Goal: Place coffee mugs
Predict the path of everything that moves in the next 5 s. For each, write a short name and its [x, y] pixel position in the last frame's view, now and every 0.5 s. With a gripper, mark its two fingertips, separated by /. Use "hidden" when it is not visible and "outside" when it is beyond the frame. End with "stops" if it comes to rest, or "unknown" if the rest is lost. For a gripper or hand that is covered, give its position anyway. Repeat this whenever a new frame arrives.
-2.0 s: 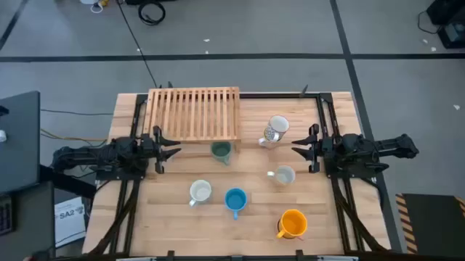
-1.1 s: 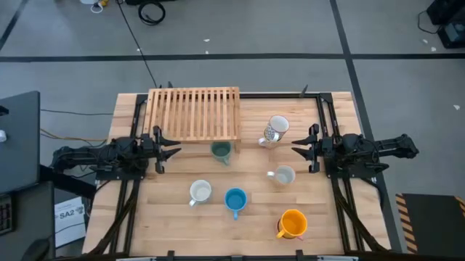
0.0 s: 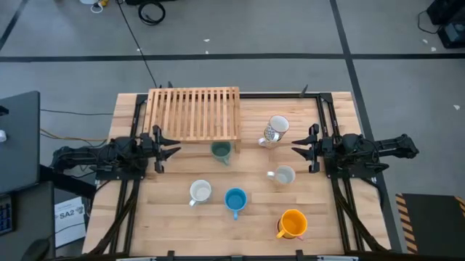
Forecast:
robot's left gripper: [181, 142]/[181, 148] [179, 137]/[180, 146] [174, 142]/[171, 152] [192, 167]/[189, 178] [185, 197]/[186, 207] [185, 205]/[189, 213] [189, 199]/[194, 206] [190, 197]/[196, 204] [190, 198]/[195, 206] [191, 199]/[196, 206] [188, 196]/[191, 199]

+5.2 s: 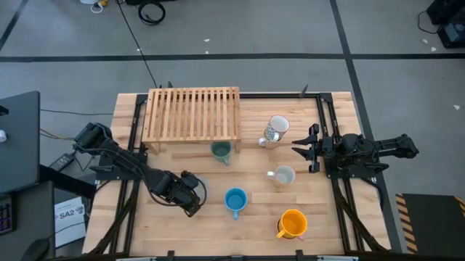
white mug with blue pattern: [198, 189] [197, 188] [193, 181] [201, 151] [195, 113] [177, 84] [166, 80] [163, 83] [163, 83] [163, 85] [163, 88]
robot's left gripper: [187, 196]/[189, 198] [186, 195]/[188, 197] [181, 187]/[183, 189] [184, 159]/[186, 162] [185, 119]/[187, 122] [171, 97]/[173, 99] [159, 88]/[162, 90] [157, 95]/[160, 97] stops

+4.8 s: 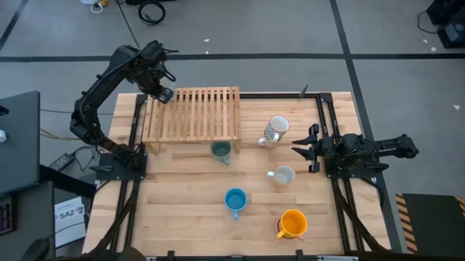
robot's left gripper: [157, 96]/[159, 98] [156, 102]/[159, 104] [152, 101]/[156, 104] [150, 100]/[158, 105] [150, 99]/[158, 105] [145, 97]/[153, 103] [161, 96]/[166, 102] [190, 102]/[191, 111] [208, 110]/[209, 120] [216, 113]/[217, 123] [217, 117]/[217, 127]
robot's right gripper: [292, 147]/[292, 142] [292, 147]/[292, 142] [292, 147]/[292, 142] [292, 147]/[292, 142] [292, 147]/[292, 142] [292, 147]/[292, 142] [292, 147]/[292, 142] [292, 147]/[292, 142] [295, 143]/[295, 137] [291, 133]/[292, 127] [282, 132]/[282, 127]

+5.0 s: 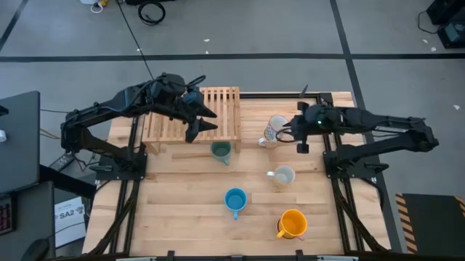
white mug with black pattern: [275, 129] [275, 129] [275, 129] [277, 128] [276, 121] [274, 108] [271, 105] [268, 105] stops
robot's left gripper: [217, 117]/[217, 127] [218, 121]/[218, 132] [218, 121]/[218, 132] [218, 121]/[218, 132] [217, 117]/[218, 128] [221, 109]/[224, 120] [236, 103]/[239, 114] [239, 100]/[243, 112] [253, 102]/[256, 114] [259, 103]/[263, 114] [258, 103]/[261, 111]
robot's right gripper: [282, 132]/[282, 127] [283, 135]/[282, 129] [281, 138]/[280, 134] [281, 137]/[281, 135] [281, 130]/[281, 129] [277, 117]/[277, 116] [274, 114]/[274, 112] [267, 112]/[268, 111] [266, 112]/[267, 111] [264, 115]/[264, 114] [264, 115]/[264, 114]

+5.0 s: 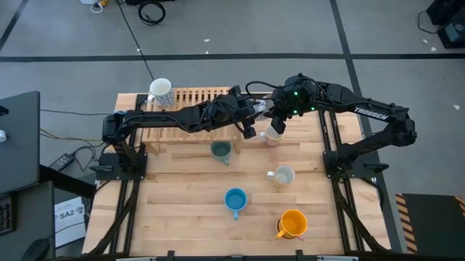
white mug with black pattern: [265, 104] [265, 104] [265, 104] [265, 104] [260, 99] [242, 93] [225, 93] [210, 96] [198, 99] [196, 103] [194, 104]
robot's left gripper: [258, 103]/[261, 111] [259, 105]/[261, 109] [259, 105]/[261, 109] [259, 105]/[261, 109] [255, 99]/[257, 103] [234, 86]/[237, 89] [218, 90]/[221, 93] [209, 99]/[212, 102] [192, 102]/[195, 105] stops
robot's right gripper: [264, 115]/[264, 114] [263, 115]/[264, 114] [263, 115]/[264, 113] [262, 117]/[264, 111] [274, 110]/[276, 102] [283, 107]/[285, 99] [280, 109]/[282, 101] [280, 110]/[282, 102] [280, 110]/[282, 102] stops

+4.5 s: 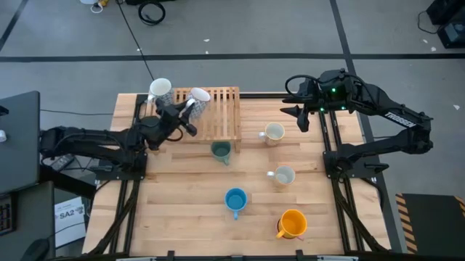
white mug with black pattern: [196, 103] [194, 104] [192, 106] [185, 106] [183, 106] [181, 107] [180, 108] stops
robot's left gripper: [191, 100]/[194, 102] [191, 101]/[194, 104] [185, 106]/[189, 108] [177, 109]/[181, 111] [177, 109]/[181, 111] [176, 109]/[182, 112] [173, 112]/[181, 115] [173, 118]/[182, 123] [177, 109]/[186, 115] [177, 76]/[188, 83] [199, 97]/[206, 104]
robot's right gripper: [280, 110]/[282, 102] [276, 110]/[278, 102] [258, 115]/[260, 107] stops

